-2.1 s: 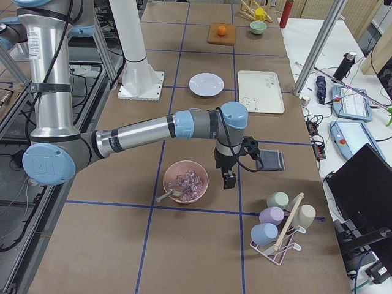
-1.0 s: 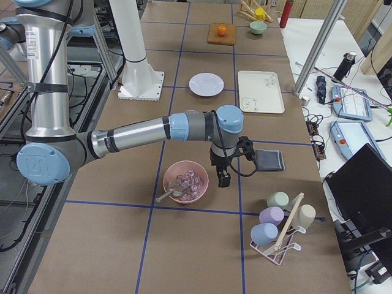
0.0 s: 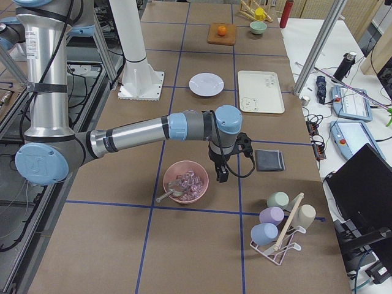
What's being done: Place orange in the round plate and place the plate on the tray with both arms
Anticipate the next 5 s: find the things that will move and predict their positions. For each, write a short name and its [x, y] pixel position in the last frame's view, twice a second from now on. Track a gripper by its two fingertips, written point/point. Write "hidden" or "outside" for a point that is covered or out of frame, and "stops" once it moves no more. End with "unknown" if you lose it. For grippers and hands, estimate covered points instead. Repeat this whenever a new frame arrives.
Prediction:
orange: [222, 31] [222, 31] [222, 31] [222, 31] [222, 31] [222, 31] [221, 33] [220, 42] [219, 51] [212, 67] [206, 79]
robot's left gripper: outside [222, 5]/[220, 11] [225, 18]/[224, 23] [226, 23]/[224, 29] [224, 26]/[222, 33] [223, 28]/[222, 34] [224, 30]/[222, 34] [227, 31]/[227, 36] [221, 49]/[222, 54] [209, 70]/[210, 76] [208, 78]/[208, 84]
robot's right gripper: [213, 160]/[219, 179] [212, 159]/[218, 179] [211, 159]/[218, 178] [211, 159]/[217, 178] [211, 159]/[217, 178] [210, 159]/[217, 178] [211, 159]/[218, 177] [212, 157]/[219, 176] [217, 151]/[223, 170] stops

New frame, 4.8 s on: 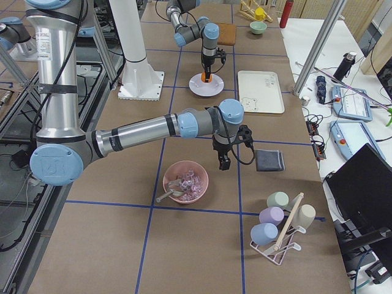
orange: [206, 77] [206, 82] [206, 83] [205, 85] [205, 85] hidden hidden hidden hidden [205, 85] [205, 85]
robot's left gripper: [207, 75]/[208, 82] [207, 80]/[207, 87] [206, 81]/[206, 88] [208, 79]/[208, 87] [214, 62]/[214, 69] [221, 41]/[220, 47] [225, 30]/[224, 36] stops
robot's right gripper: [216, 150]/[222, 168] [216, 150]/[221, 168] [215, 151]/[221, 169] [215, 151]/[221, 168] [217, 140]/[222, 156] [215, 112]/[217, 127] [205, 87]/[204, 101] [206, 84]/[204, 98] [209, 85]/[206, 98] [209, 85]/[206, 98] [206, 87]/[203, 99]

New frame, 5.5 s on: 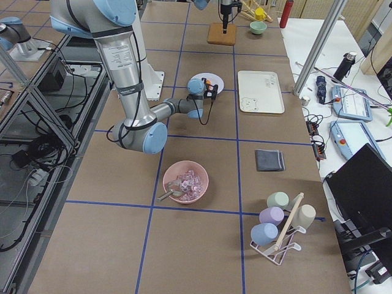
orange: [206, 85] [206, 83] [206, 82] [206, 81] [207, 79] [212, 74] [221, 71] [238, 74] [248, 77] [255, 80] [261, 83]
white round plate: [206, 84] [207, 83] [207, 82] [207, 81] [208, 80] [211, 76] [219, 72] [235, 75] [245, 79] [251, 82] [257, 85]
robot's left gripper: [227, 27]/[226, 34] [227, 26]/[226, 32] [227, 26]/[226, 32] [227, 26]/[226, 32] [227, 26]/[226, 32] [227, 25]/[226, 31] [227, 24]/[226, 31] [226, 22]/[226, 28] [226, 20]/[225, 26] stops
robot's right gripper: [205, 87]/[203, 98] [204, 89]/[203, 95] [203, 89]/[203, 91] [203, 86]/[203, 88] [203, 83]/[203, 84] [206, 79]/[206, 80] [213, 76]/[213, 77] [229, 77]/[228, 78] [243, 81]/[242, 82] [249, 83]/[248, 84] [250, 84]/[249, 85]

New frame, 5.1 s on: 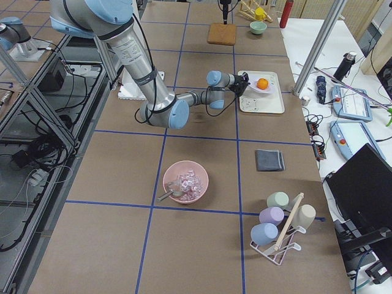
robot's left gripper: [227, 18]/[226, 24] [227, 18]/[227, 24] [228, 18]/[227, 24] [229, 15]/[228, 22] [231, 10]/[229, 17] [231, 6]/[228, 13] outside/[227, 5] outside/[224, 0] outside outside/[221, 1] outside/[221, 2]
robot's right gripper: [250, 84]/[249, 85] [251, 82]/[247, 88] [240, 79]/[233, 91] [232, 85]/[228, 99] [247, 97]/[247, 112] [256, 119]/[260, 136] [257, 141]/[263, 159] [250, 157]/[259, 176] [241, 166]/[252, 185] [230, 168]/[240, 187] [226, 170]/[235, 190]

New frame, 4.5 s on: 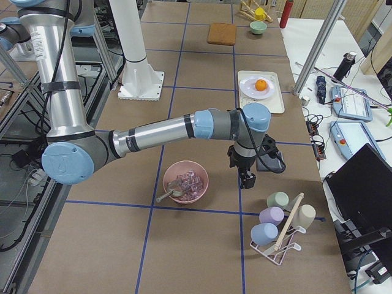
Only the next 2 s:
robot's right gripper: [230, 168]/[240, 187] [226, 170]/[235, 190] [224, 171]/[233, 191] stops

